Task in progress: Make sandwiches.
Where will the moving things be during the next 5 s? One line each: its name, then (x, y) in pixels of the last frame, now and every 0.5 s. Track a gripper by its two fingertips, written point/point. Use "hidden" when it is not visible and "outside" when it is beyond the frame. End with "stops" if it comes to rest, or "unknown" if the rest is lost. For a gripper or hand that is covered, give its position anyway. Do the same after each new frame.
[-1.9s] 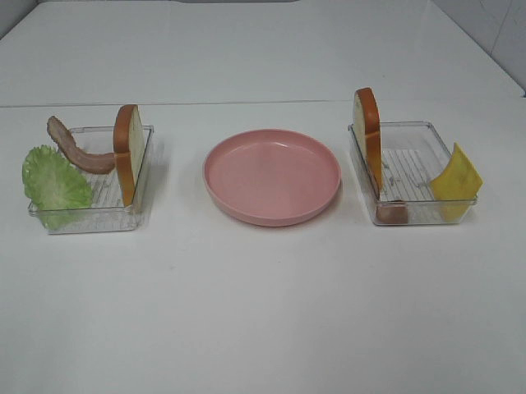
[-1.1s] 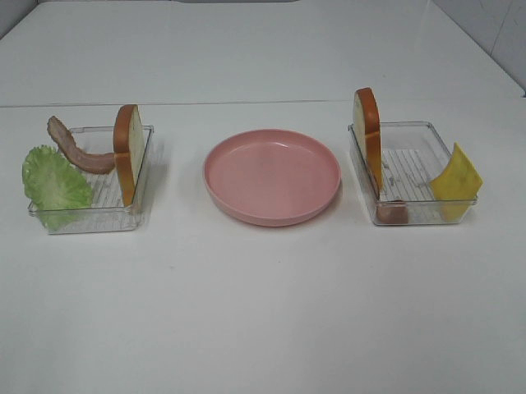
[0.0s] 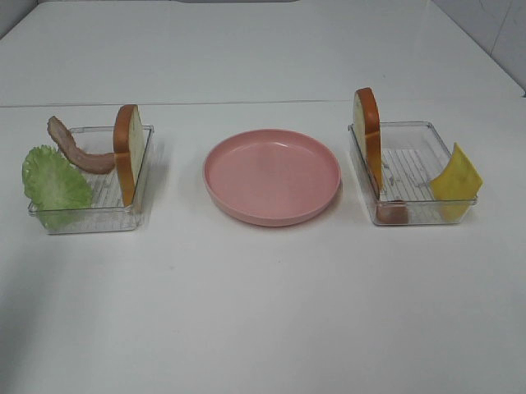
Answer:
white bread slice: (128, 154) (128, 154) (128, 154) (128, 154) (128, 154) (132, 145) (152, 102) (172, 59) (216, 66) (268, 114) (292, 151)
left gripper: outside outside (12, 80)/(100, 73) (44, 103)/(118, 99) (77, 125)/(136, 125) (108, 133)/(153, 136) (132, 84)/(164, 85) (157, 35)/(175, 34) (199, 45)/(215, 42) (248, 100)/(267, 96) (273, 136)/(293, 131)

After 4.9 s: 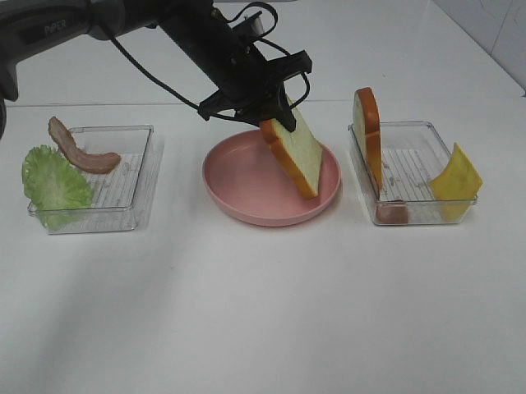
white bread slice: (292, 149) (292, 160) (287, 167) (274, 174) (270, 180) stops
left gripper: (273, 135)/(293, 130) (271, 144)/(294, 139) (256, 156)/(300, 144) (226, 126)/(297, 108) (180, 55)/(257, 48) (118, 45)/(189, 46) (57, 95)/(105, 92) (0, 143)/(29, 137) (0, 165)/(59, 160) (5, 181)/(74, 176) (27, 182)/(59, 181)

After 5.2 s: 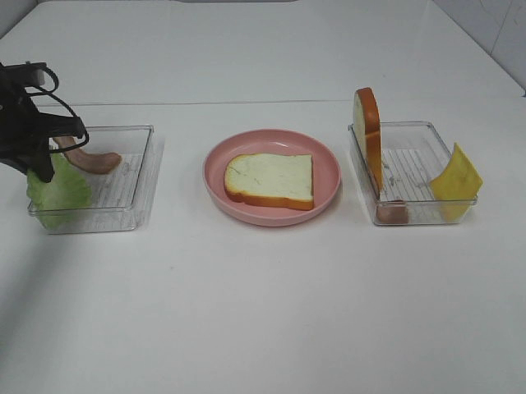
green lettuce leaf: (58, 186) (65, 176) (132, 103) (244, 87) (295, 133) (300, 157) (288, 171) (280, 177) stops
left gripper: (39, 180)/(48, 181) (51, 168)/(59, 171) (123, 94)/(130, 96) (234, 80)/(241, 78) (288, 127)/(295, 125) (288, 151)/(295, 151) (265, 166)/(281, 166) (231, 159)/(293, 150) (203, 115)/(274, 115) (164, 65)/(239, 74) (40, 71)/(115, 72)

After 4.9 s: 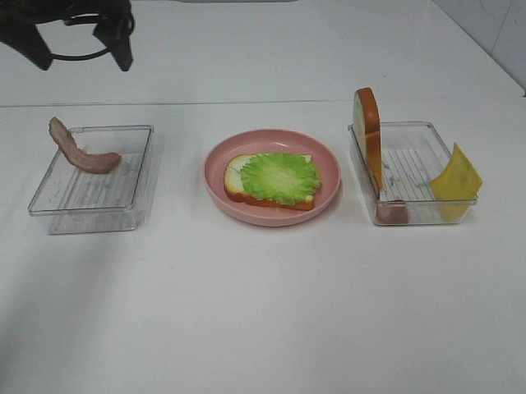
bacon strip: (81, 153) (81, 153) (81, 153) (81, 153) (81, 153) (81, 153) (84, 147) (102, 101) (233, 76) (319, 97) (328, 144)
left gripper: (45, 69)/(126, 70) (3, 87)/(43, 90) (7, 111)/(60, 108) (15, 135)/(83, 125) (27, 146)/(91, 136) (41, 141)/(78, 133) (60, 127)/(66, 127) (97, 74)/(103, 75) (227, 51)/(234, 52) (317, 70)/(324, 70) (325, 119)/(332, 118)

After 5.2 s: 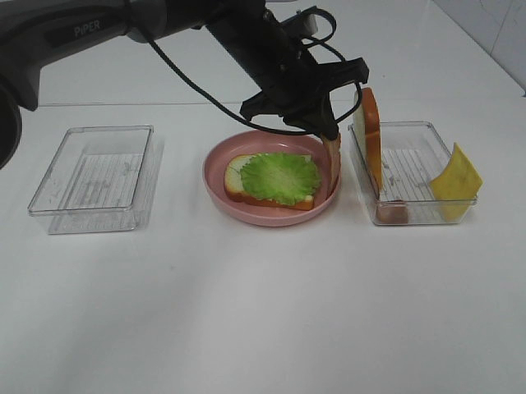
bacon strip: (332, 163) (309, 163) (292, 170) (287, 170) (285, 175) stops
left gripper: (329, 139)/(335, 138) (291, 145)/(297, 146) (261, 149)/(267, 149) (245, 149)/(268, 150) (217, 140)/(274, 145) (194, 108)/(261, 115) (131, 69)/(207, 79) (9, 55)/(53, 68) outside outside outside

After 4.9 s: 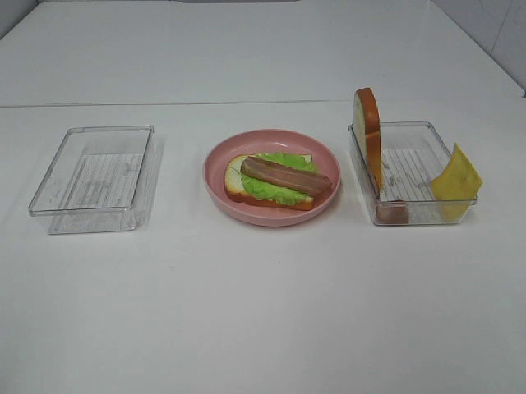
right gripper: outside outside outside outside outside outside outside outside (516, 208)/(521, 199) (453, 191)/(484, 180) (389, 174)/(447, 162)

